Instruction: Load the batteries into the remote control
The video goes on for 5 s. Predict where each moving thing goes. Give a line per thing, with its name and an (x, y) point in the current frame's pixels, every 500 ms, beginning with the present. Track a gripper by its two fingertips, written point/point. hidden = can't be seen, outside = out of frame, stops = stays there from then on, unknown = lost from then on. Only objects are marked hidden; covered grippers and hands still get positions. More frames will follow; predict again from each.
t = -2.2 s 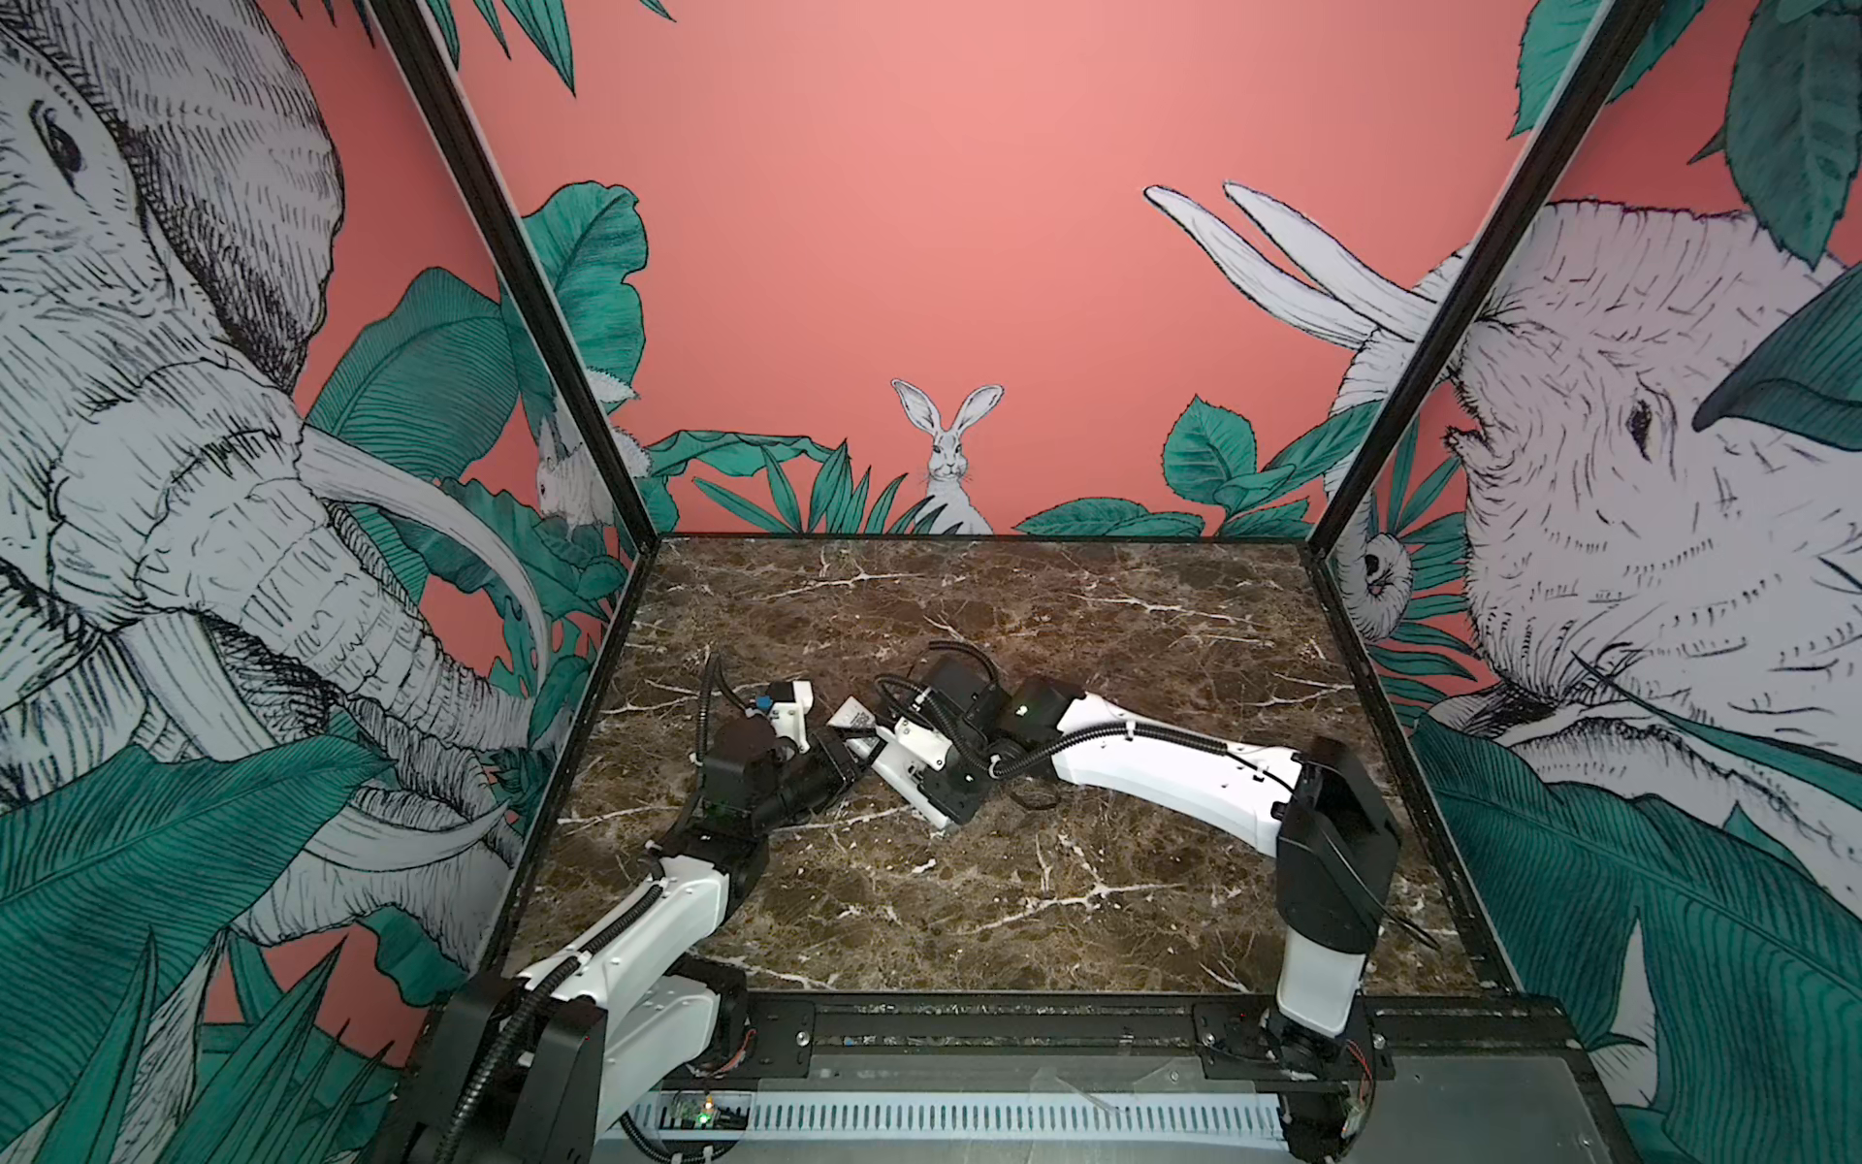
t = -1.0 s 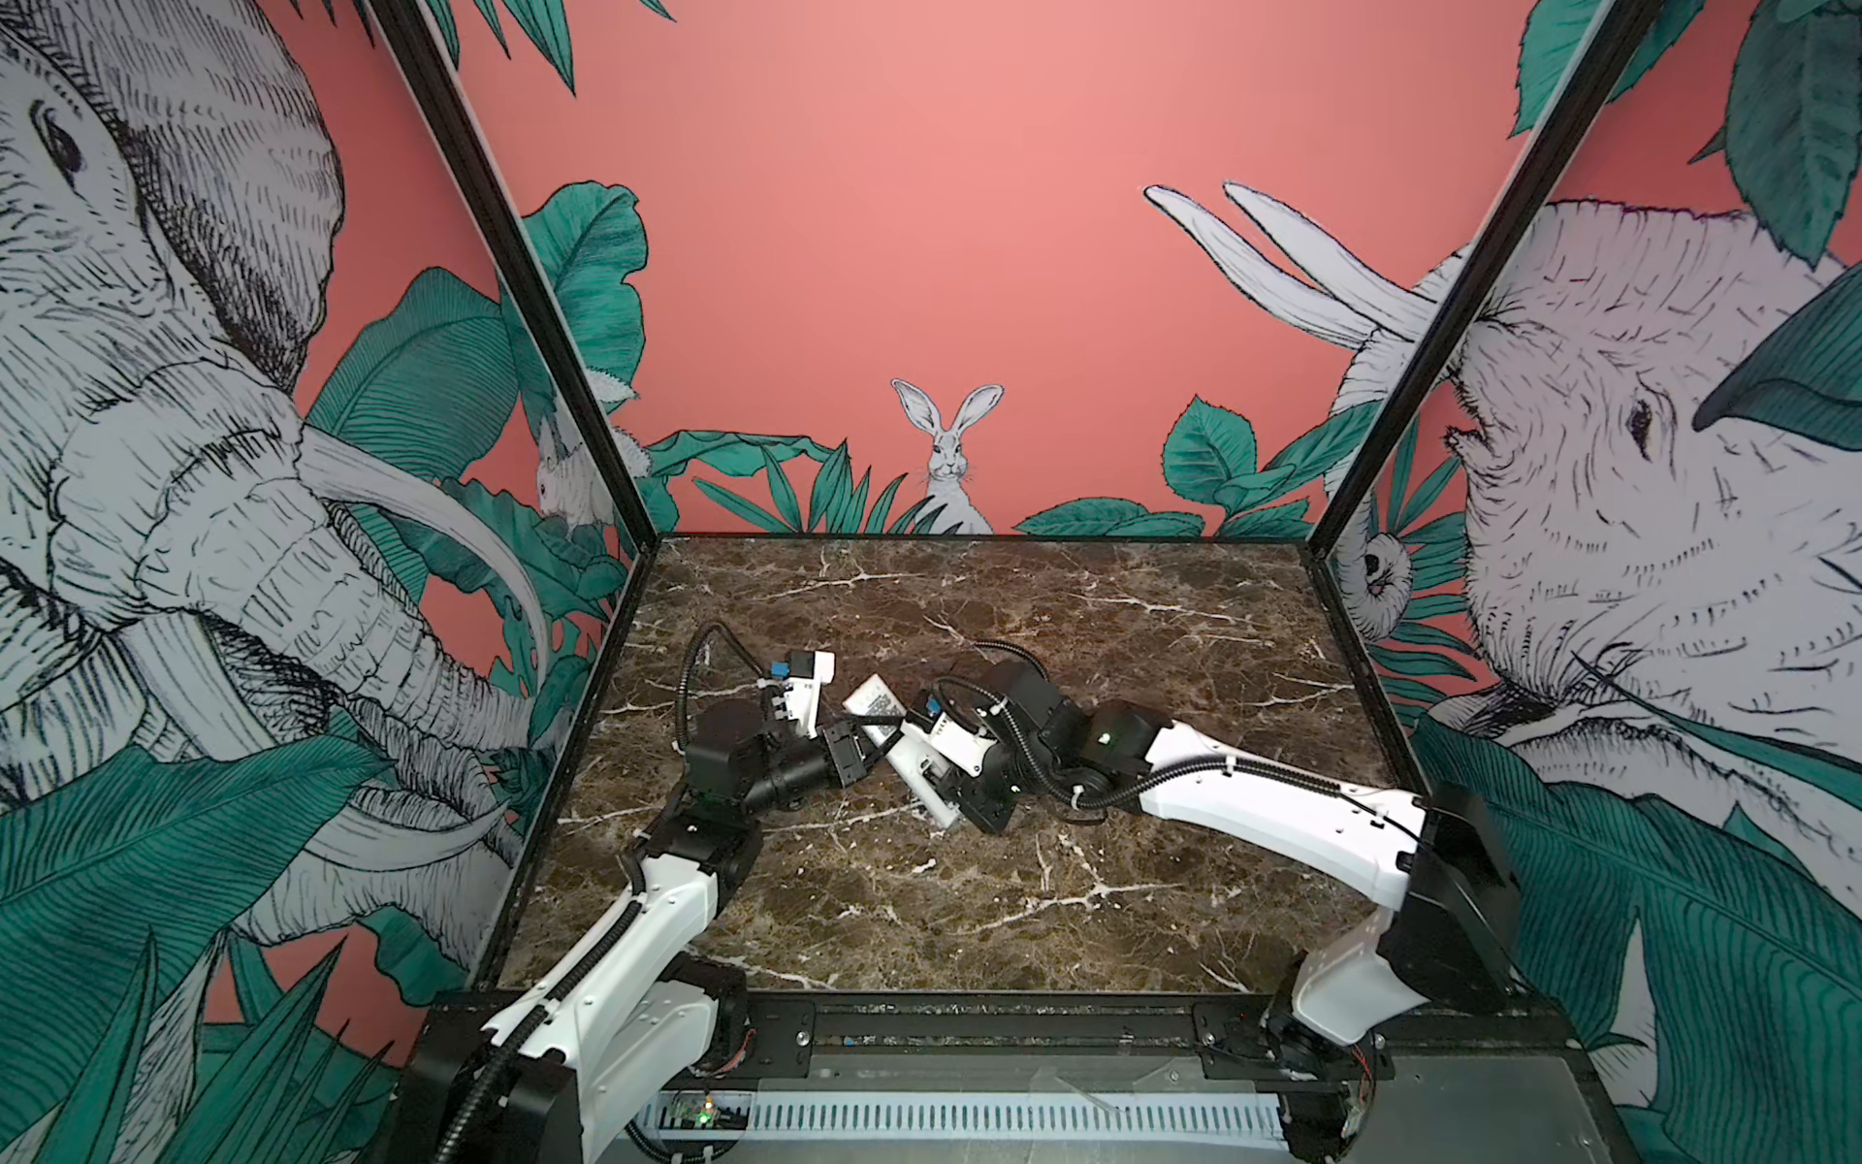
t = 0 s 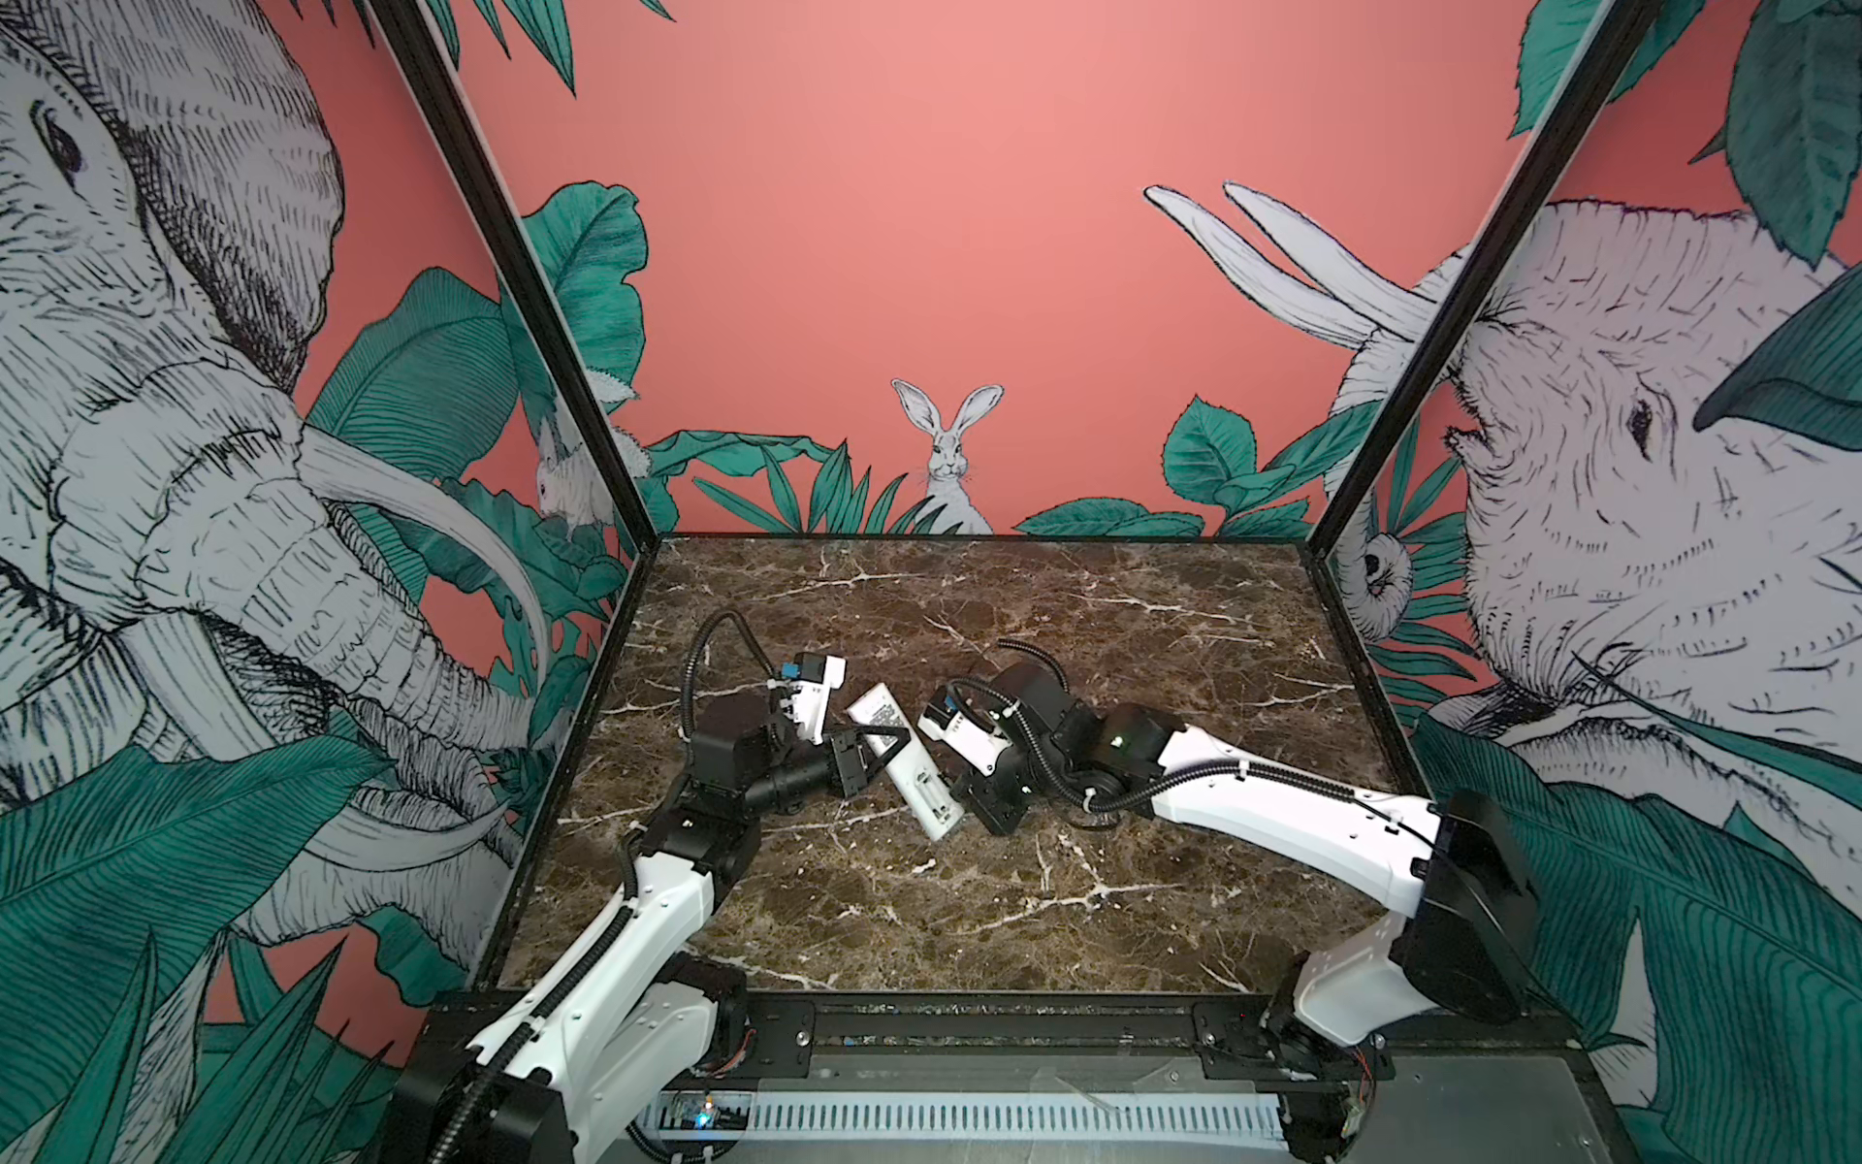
white remote control: (905, 762) (896, 757) (893, 754) (890, 745) (884, 734) (878, 725) (877, 725) (884, 730) stops
left gripper: (911, 730)/(893, 745) (902, 725)/(887, 739) (896, 722)/(881, 736) (890, 710)/(879, 727) (884, 700)/(872, 718) (878, 693)/(866, 710) (877, 693)/(866, 710) (884, 698)/(873, 716) stops
right gripper: (949, 783)/(957, 777) (928, 792)/(937, 786) (916, 780)/(925, 774) (913, 765)/(922, 760) (907, 752)/(916, 747) (901, 742)/(910, 736) (900, 742)/(909, 736) (908, 751)/(916, 745) stops

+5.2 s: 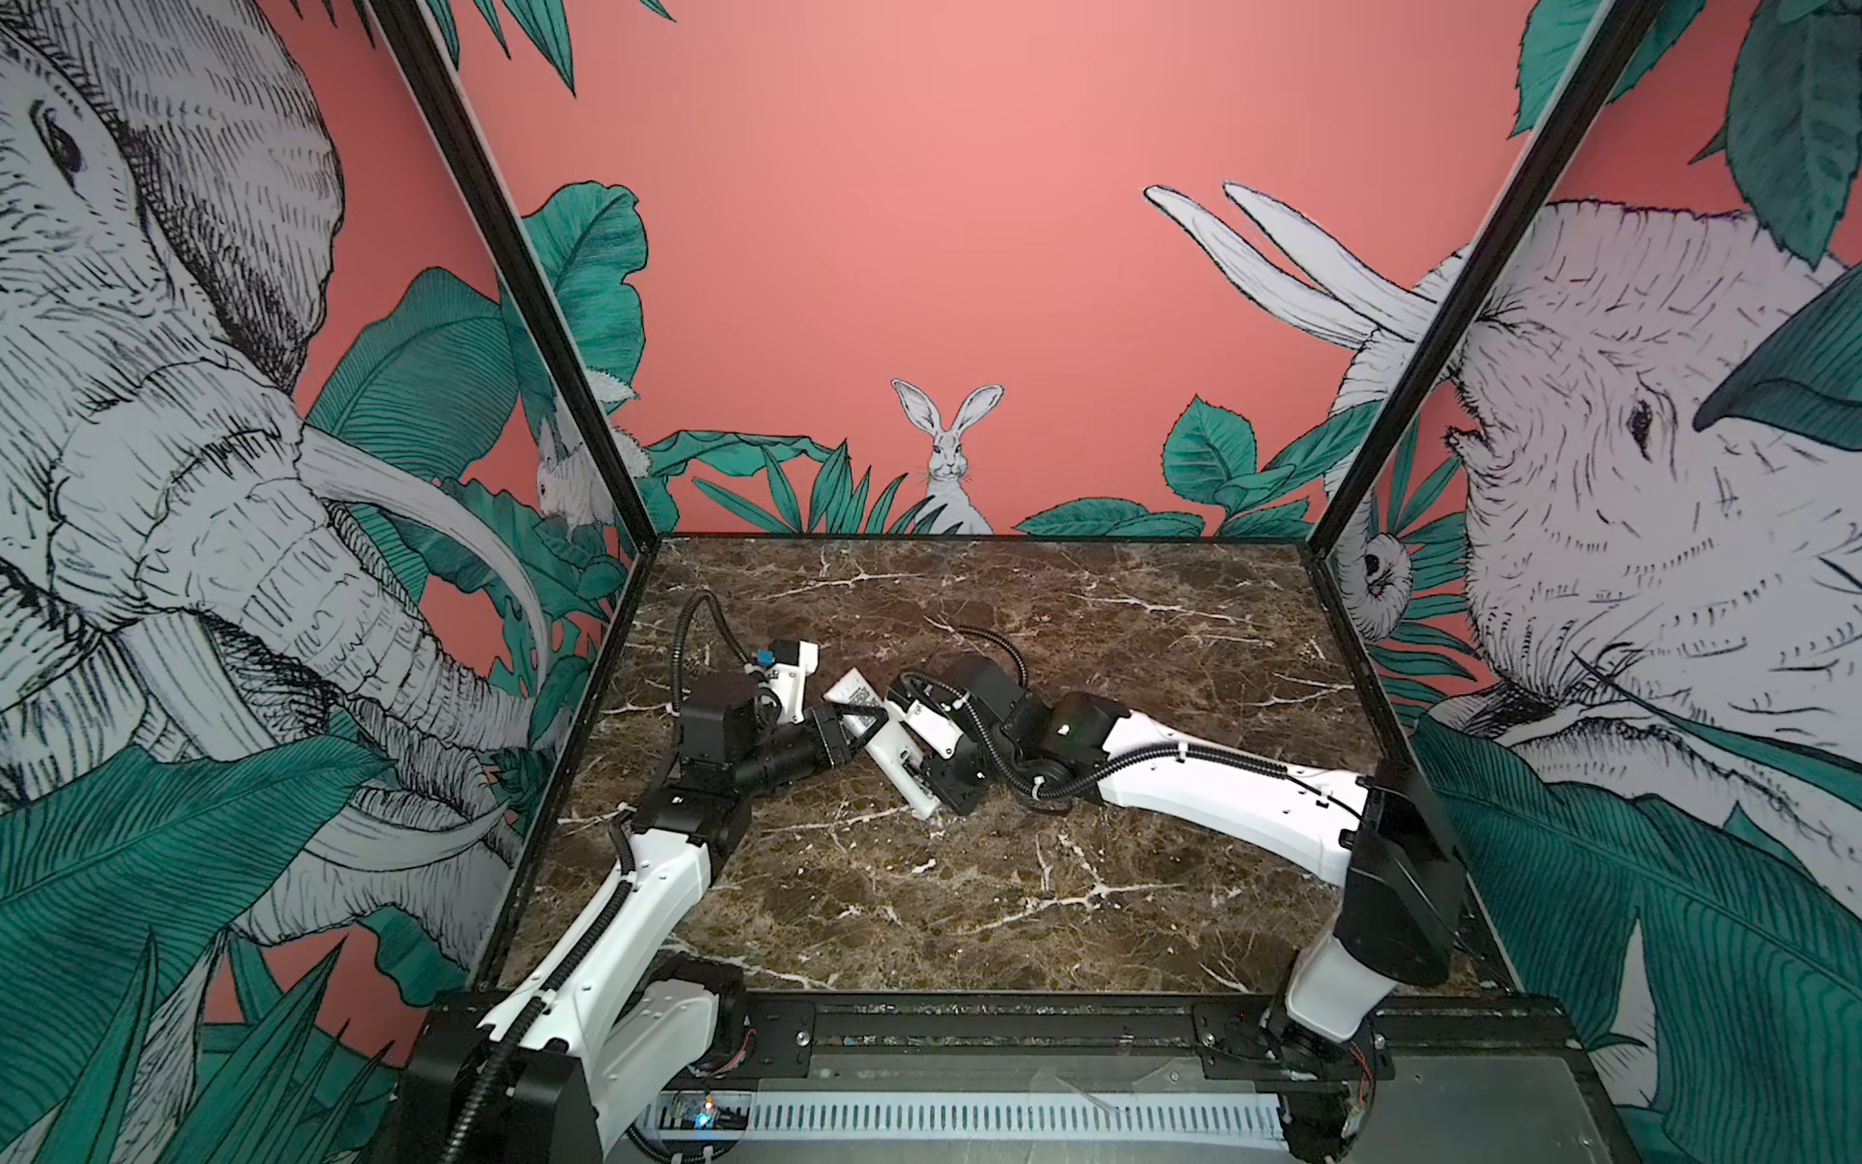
white remote control: (881, 745) (884, 762) (916, 786) (885, 787) (853, 788) (836, 794) (848, 796) (870, 801) (894, 817) (919, 832) (917, 835)
left gripper: (887, 710)/(873, 727) (887, 730)/(870, 739) (928, 754)/(905, 754) (897, 756)/(873, 756) (865, 759)/(842, 759) (847, 766)/(824, 766) (859, 769)/(836, 771) (880, 772)/(859, 776) (903, 785)/(883, 793) (922, 800)/(905, 812) (920, 803)/(902, 815)
right gripper: (905, 765)/(913, 760) (951, 786)/(960, 780) (978, 838)/(986, 832) (978, 851)/(987, 846) (978, 865)/(989, 859) (974, 881)/(986, 875) (973, 891)/(985, 885) (978, 899)/(990, 893) (983, 905)/(995, 899) (960, 882)/(969, 876) (936, 865)/(944, 860)

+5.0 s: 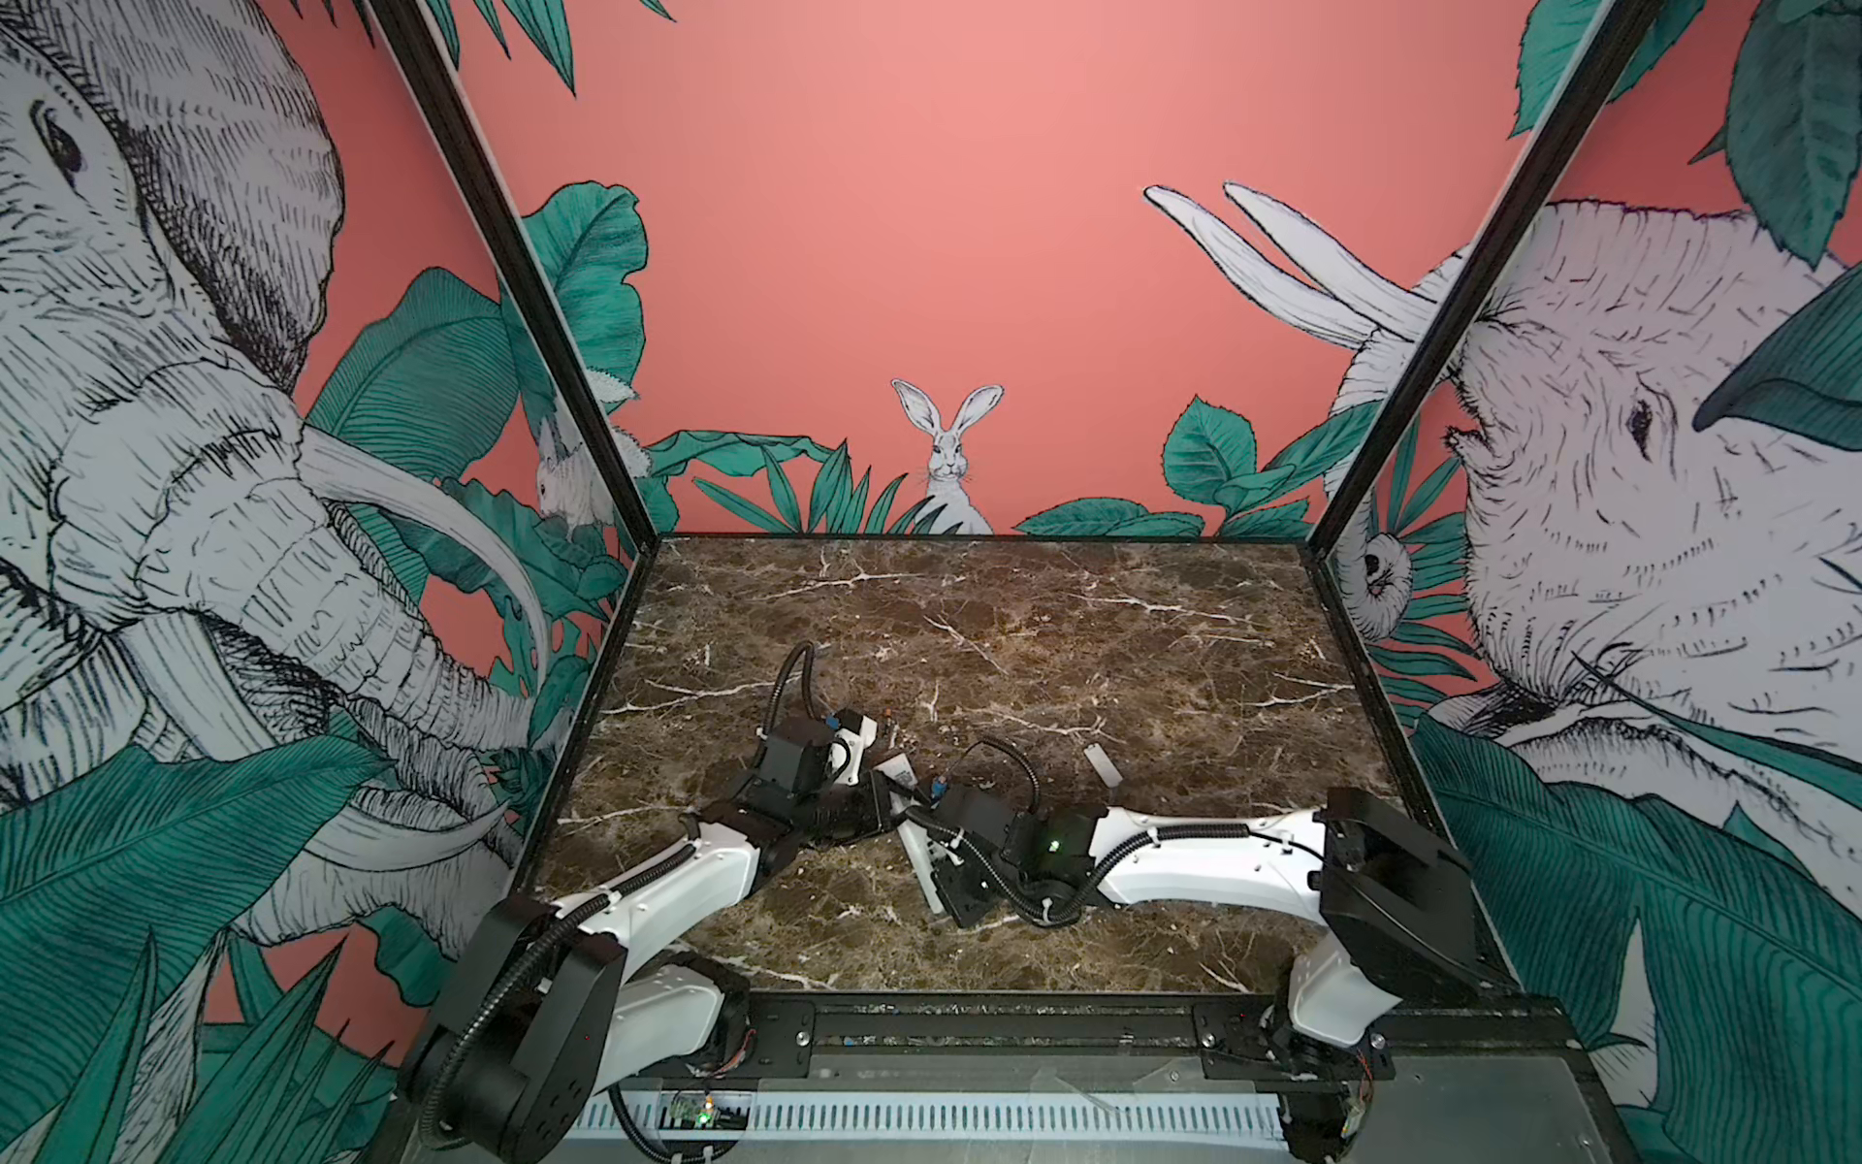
white remote control: (916, 835) (919, 835) (921, 835) (924, 806) (919, 788) (915, 785) (911, 782) (907, 780) stops
left gripper: (919, 803)/(902, 815) (922, 801)/(904, 815) (926, 800)/(909, 815) (926, 771)/(909, 788) (918, 753)/(903, 770) (912, 750)/(898, 768) (907, 749)/(894, 767) (902, 748)/(890, 765) stops
right gripper: (934, 864)/(943, 858) (938, 862)/(947, 856) (942, 861)/(950, 856) (947, 838)/(956, 832) (940, 818)/(949, 812) (933, 808)/(942, 802) (929, 804)/(938, 798) (925, 800)/(934, 794) (921, 800)/(930, 794) stops

